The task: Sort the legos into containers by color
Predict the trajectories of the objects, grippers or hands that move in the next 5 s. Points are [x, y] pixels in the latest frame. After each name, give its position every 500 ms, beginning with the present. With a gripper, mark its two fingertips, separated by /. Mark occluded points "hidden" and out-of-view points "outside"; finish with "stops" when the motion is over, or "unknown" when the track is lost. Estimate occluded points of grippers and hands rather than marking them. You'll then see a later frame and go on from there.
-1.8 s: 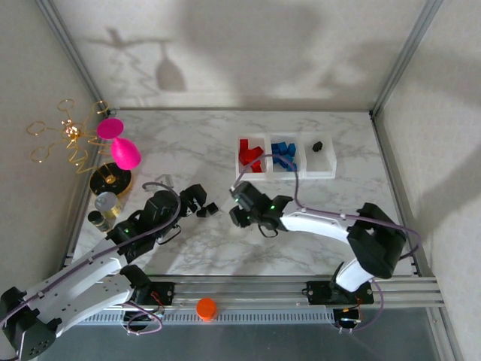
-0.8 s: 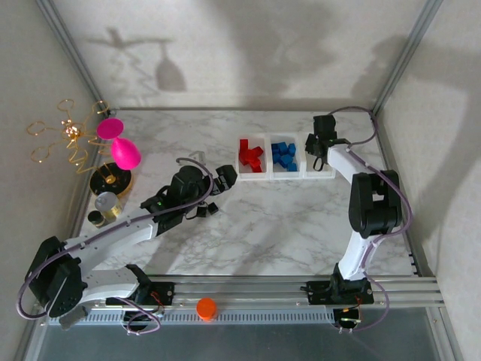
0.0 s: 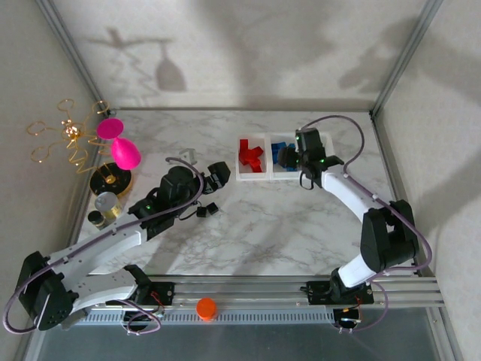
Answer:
black lego brick: [213, 208] [213, 208] [213, 208] hidden [215, 210] [218, 210] hidden hidden hidden [310, 156] [310, 156]
robot's left gripper: [203, 173]/[225, 165] [182, 187]/[204, 177] [170, 196]/[191, 184] [168, 197]/[189, 184] [168, 197]/[189, 185] [175, 196]/[196, 184] [196, 184]/[217, 175] [213, 177]/[235, 169] [215, 177]/[237, 170] [212, 173]/[234, 166] [191, 182]/[213, 173]
robot's right gripper: [284, 155]/[300, 157] [231, 199]/[248, 193] [213, 215]/[228, 206] [207, 212]/[219, 203] [210, 208]/[216, 204] [226, 199]/[232, 196] [279, 167]/[286, 167] [297, 149]/[304, 151] [314, 143]/[322, 146] [303, 140]/[318, 144] [252, 173]/[269, 171]

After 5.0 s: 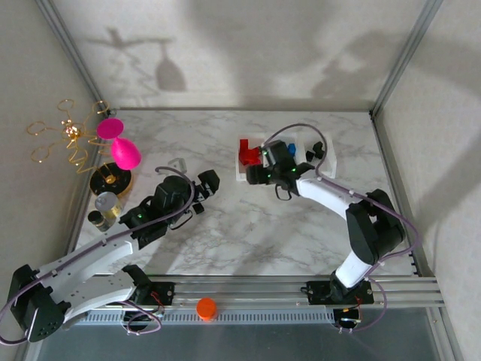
black lego brick: [198, 208] [198, 208] hidden [198, 210] [201, 211] hidden hidden [316, 162] stops
robot's left gripper: [190, 182]/[213, 173] [172, 192]/[194, 180] [161, 196]/[183, 182] [161, 197]/[182, 183] [164, 196]/[186, 182] [191, 185]/[213, 175] [214, 175]/[236, 168] [219, 172]/[241, 166] [215, 171]/[237, 165] [183, 182]/[204, 172] [167, 189]/[189, 176]
robot's right gripper: [251, 174]/[268, 172] [210, 207]/[227, 198] [190, 215]/[207, 203] [194, 210]/[204, 203] [204, 206]/[210, 202] [260, 166]/[267, 166] [308, 153]/[315, 155] [311, 145]/[326, 150] [283, 145]/[302, 148] [221, 186]/[241, 180] [187, 199]/[203, 190]

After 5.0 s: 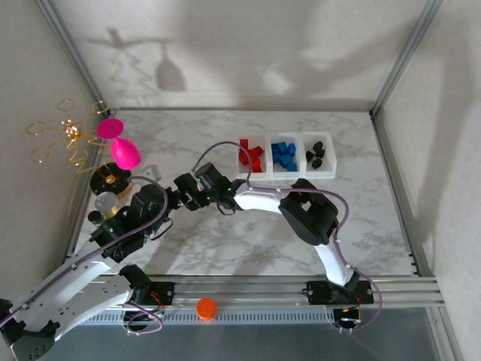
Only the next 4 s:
robot's left gripper: [167, 189]/[189, 176] [160, 191]/[181, 177] [161, 191]/[182, 177] [176, 185]/[197, 174] [209, 180]/[232, 174] [217, 175]/[241, 170] [197, 167]/[222, 160] [117, 189]/[142, 174] [132, 181]/[158, 173]
robot's right gripper: [187, 200]/[203, 190] [181, 197]/[189, 191] [188, 197]/[192, 194] [231, 167]/[237, 165] [301, 149]/[307, 150] [317, 146]/[323, 148] [318, 139]/[343, 147] [344, 181]/[368, 192] [323, 177]/[348, 181]

